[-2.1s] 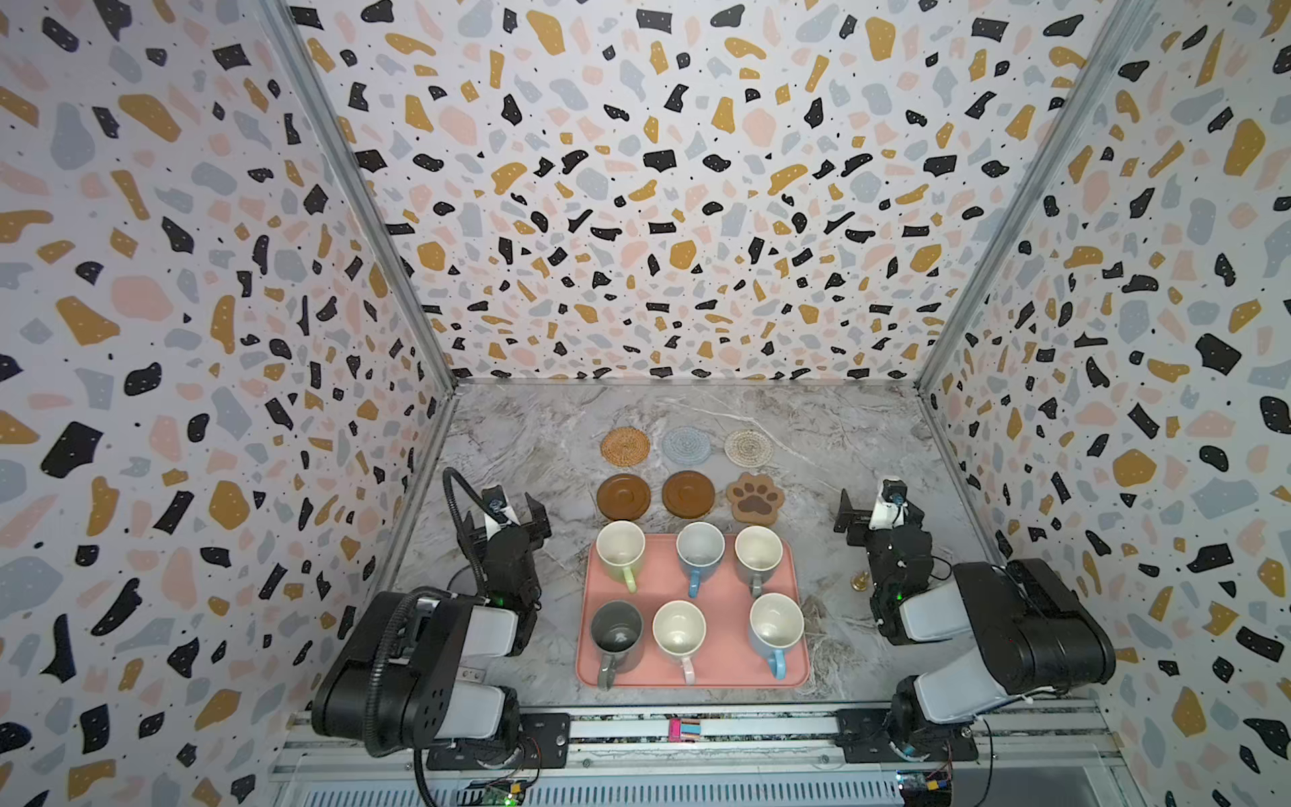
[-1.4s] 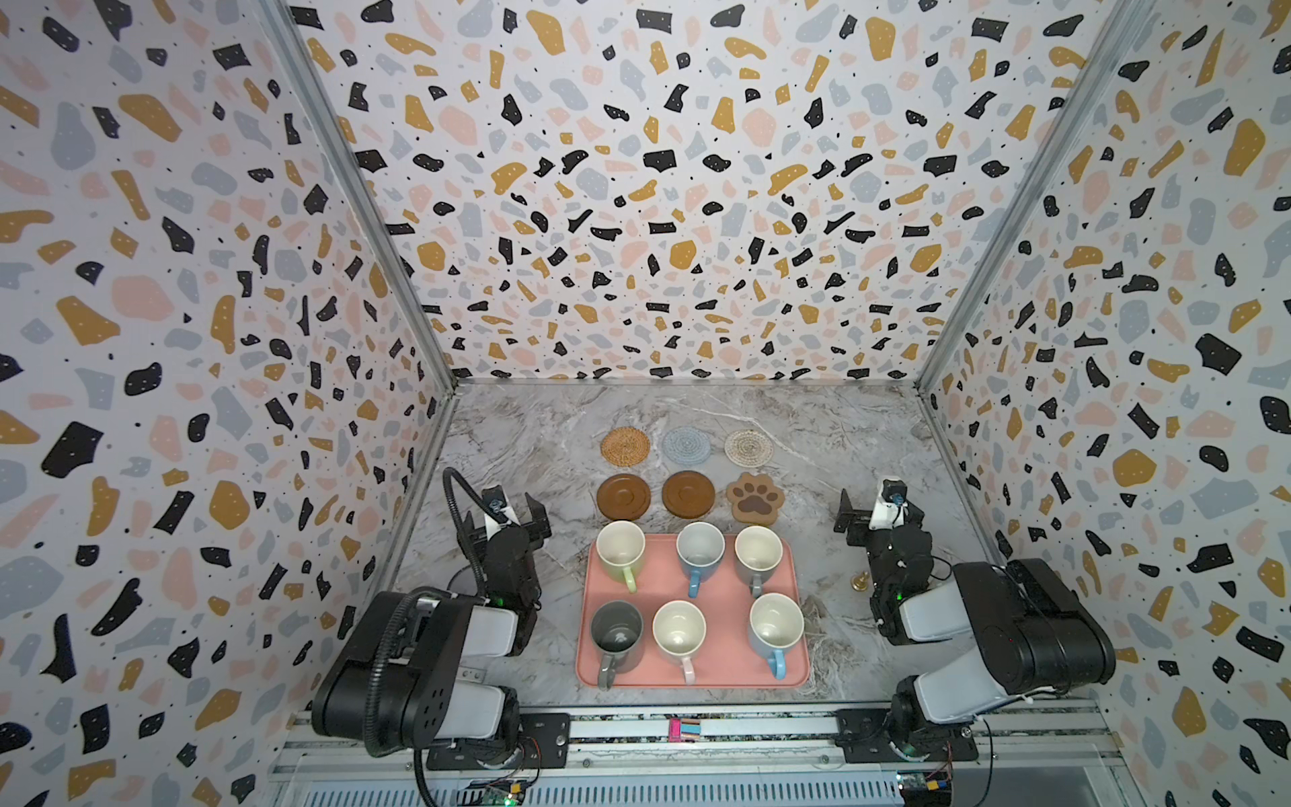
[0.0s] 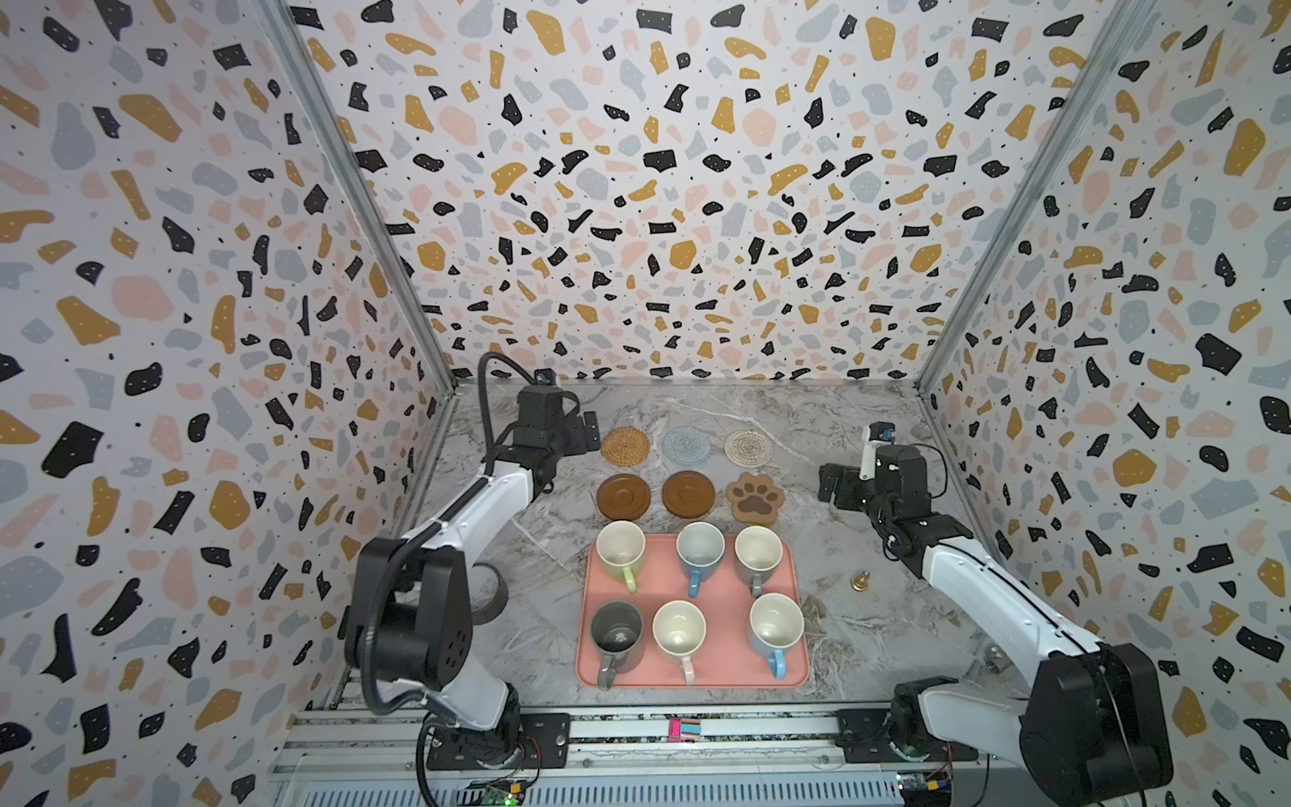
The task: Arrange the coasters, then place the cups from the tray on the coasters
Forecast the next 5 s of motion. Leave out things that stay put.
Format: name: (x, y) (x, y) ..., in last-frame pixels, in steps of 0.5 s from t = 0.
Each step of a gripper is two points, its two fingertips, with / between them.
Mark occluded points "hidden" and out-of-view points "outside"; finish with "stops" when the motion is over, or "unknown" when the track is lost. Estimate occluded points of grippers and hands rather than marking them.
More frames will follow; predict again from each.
tan woven coaster: (625, 446) (625, 446) (625, 446) hidden (563, 486) stops
robot's left gripper: (546, 429)/(594, 423) (617, 439)/(658, 435) (632, 442)/(671, 435) (613, 452)/(652, 442) (573, 471)/(612, 456) (564, 484)/(603, 466) (564, 466)/(604, 449) (570, 480)/(609, 461) (564, 479)/(603, 460) (564, 461)/(604, 444) (570, 431)/(613, 419)
robot's right gripper: (821, 469)/(869, 476) (797, 513)/(840, 515) (779, 535)/(820, 531) (773, 524)/(814, 519) (766, 531)/(808, 524) (766, 532)/(808, 525) (766, 531)/(809, 525) (763, 533)/(806, 528) (763, 533)/(807, 528) (763, 516)/(808, 512) (759, 474)/(804, 473)

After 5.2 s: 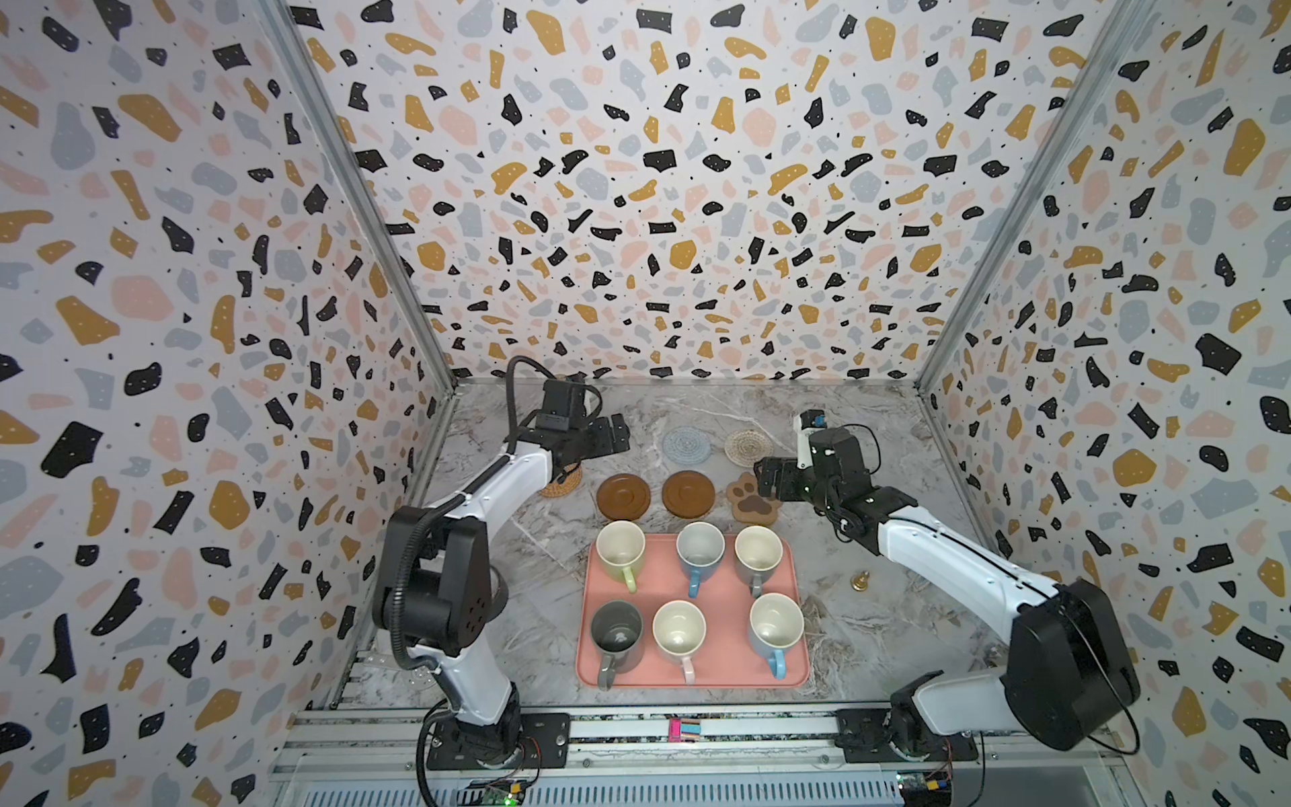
robot's left gripper: (587, 443)/(630, 433) (640, 455)/(684, 446) (630, 489)/(674, 483) (633, 490)/(677, 482) (623, 495)/(666, 488) (616, 478)/(658, 467) (615, 467)/(655, 454) (637, 470)/(677, 459) (630, 472)/(671, 458) (617, 470)/(657, 456) (613, 470)/(654, 456)
robot's right gripper: (754, 467)/(798, 468) (741, 461)/(784, 459) (750, 486)/(790, 477) (746, 465)/(787, 459) (745, 463)/(786, 459) (743, 455)/(784, 452) (746, 446)/(786, 444) stops

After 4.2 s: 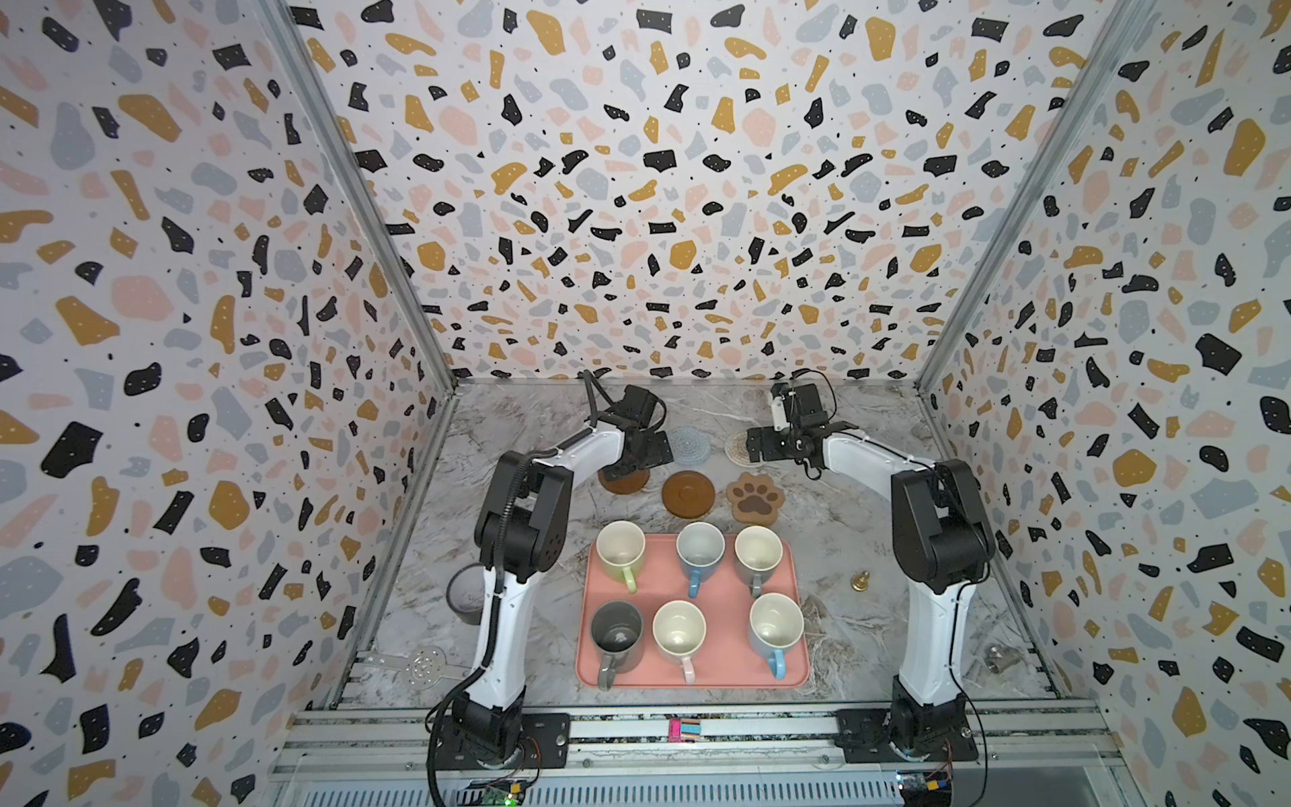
round brown wooden coaster: (688, 492) (688, 492) (688, 492) (688, 492) (688, 492) (688, 492) (693, 493) (723, 491) (768, 463) (777, 458) (777, 458)
paw-shaped cork coaster: (754, 498) (754, 498) (754, 498) (754, 498) (754, 498) (754, 498) (758, 498) (778, 494) (807, 493) stops
cream woven coaster: (748, 448) (748, 448) (748, 448) (748, 448) (748, 448) (748, 448) (748, 448) hidden (771, 422) stops
robot's left gripper: (623, 471)/(664, 456) (613, 471)/(654, 456) (614, 466)/(655, 452) (620, 422)/(661, 406) (612, 429)/(653, 411) (603, 432)/(644, 413) (601, 432)/(641, 414) (605, 436)/(644, 417) (640, 433)/(680, 417) (678, 437)/(716, 424) (693, 442)/(730, 430)
robot's right gripper: (747, 444)/(787, 441) (747, 444)/(787, 441) (750, 443)/(790, 441) (741, 436)/(778, 434) (698, 455)/(726, 447) (674, 476)/(695, 463) (669, 494)/(692, 483) (706, 489)/(739, 475) (755, 474)/(792, 464) (773, 431)/(809, 434) (791, 409)/(819, 425)

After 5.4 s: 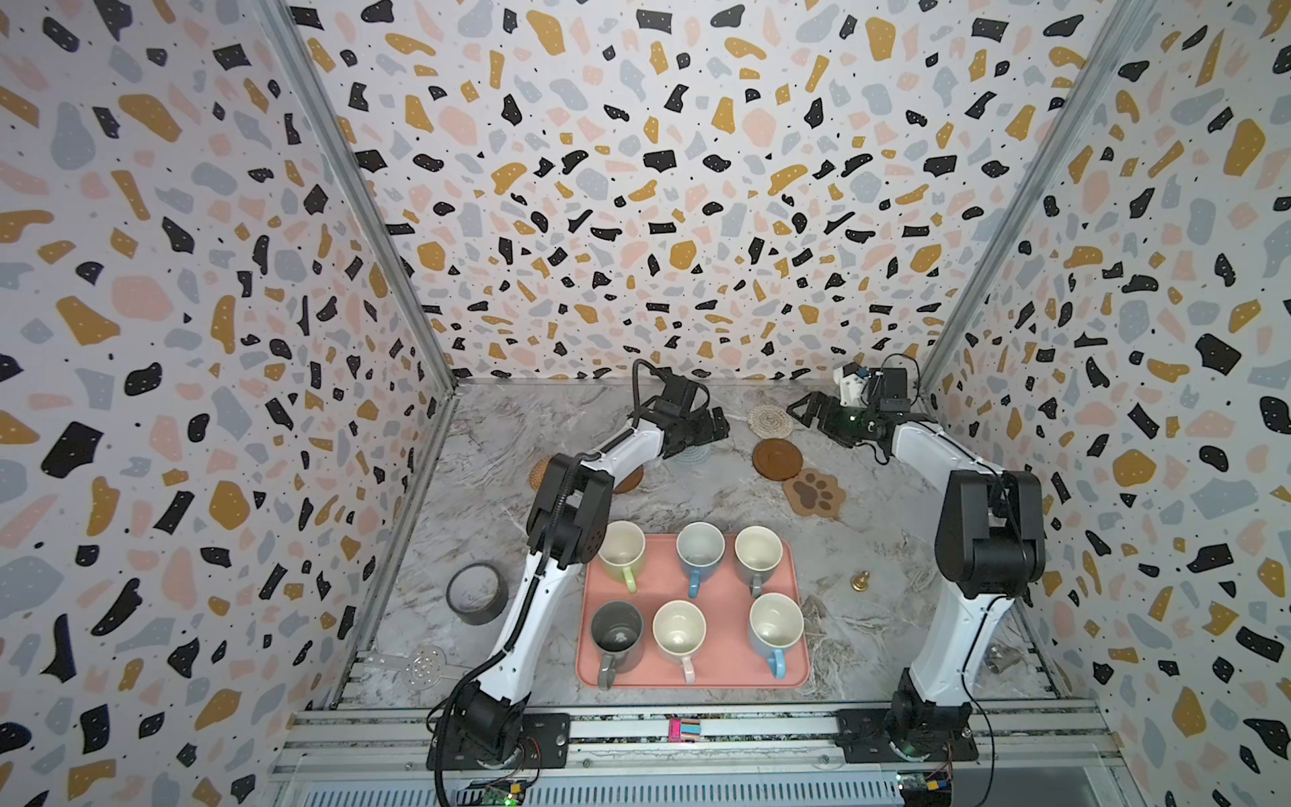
light blue woven coaster: (686, 446) (683, 457) (679, 469) stops
robot's left gripper: (696, 441)/(732, 429) (690, 457)/(728, 447) (691, 465)/(729, 458) (686, 468)/(725, 461) (684, 468)/(723, 460) (683, 463)/(723, 456) (683, 468)/(722, 461) (683, 467)/(723, 460) (683, 467)/(722, 459) (682, 445)/(722, 438) (662, 442)/(701, 429)
robot's right gripper: (788, 408)/(815, 425) (785, 413)/(811, 430) (784, 416)/(809, 433) (783, 416)/(808, 433) (783, 416)/(808, 434) (784, 415)/(809, 432) (784, 415)/(809, 433) (784, 415)/(809, 433) (784, 415)/(809, 432) (769, 422)/(791, 439) (740, 444)/(766, 456)

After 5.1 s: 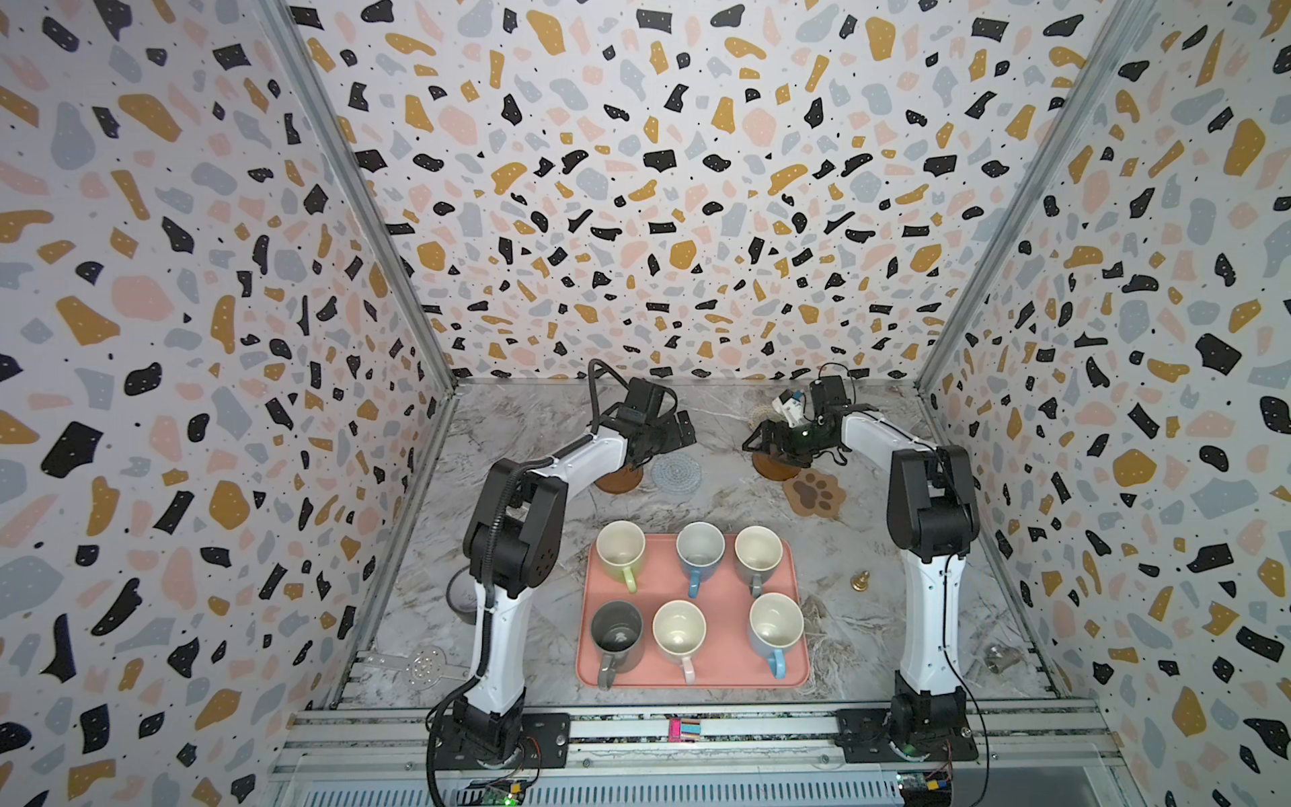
round brown wooden coaster: (777, 458) (770, 460) (751, 467) (739, 474) stops
robot's right gripper: (743, 446)/(770, 458) (737, 452)/(765, 458) (706, 474)/(732, 471) (705, 483)/(729, 477) (700, 489)/(724, 482) (700, 490)/(724, 482) (703, 494)/(728, 484) (704, 495)/(729, 485) (706, 498)/(731, 488) (709, 480)/(737, 476) (742, 427)/(770, 434)

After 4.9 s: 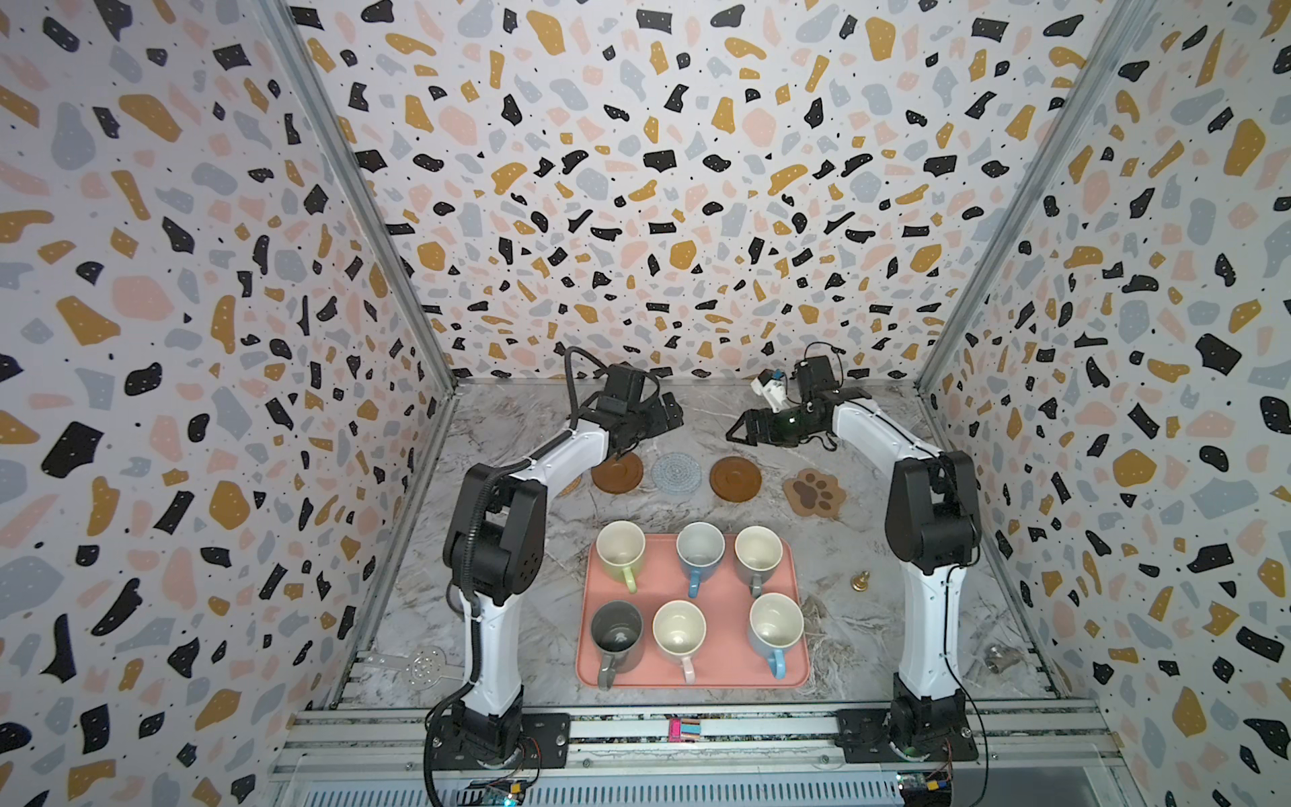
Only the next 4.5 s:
robot's right gripper: (728, 435)/(755, 439) (764, 452)/(792, 465) (786, 473)/(818, 487) (819, 484)/(848, 509) (813, 486)/(838, 514) (810, 482)/(832, 511) (802, 473)/(823, 501) (806, 461)/(827, 489) (802, 420)/(815, 448) (767, 393)/(768, 419)

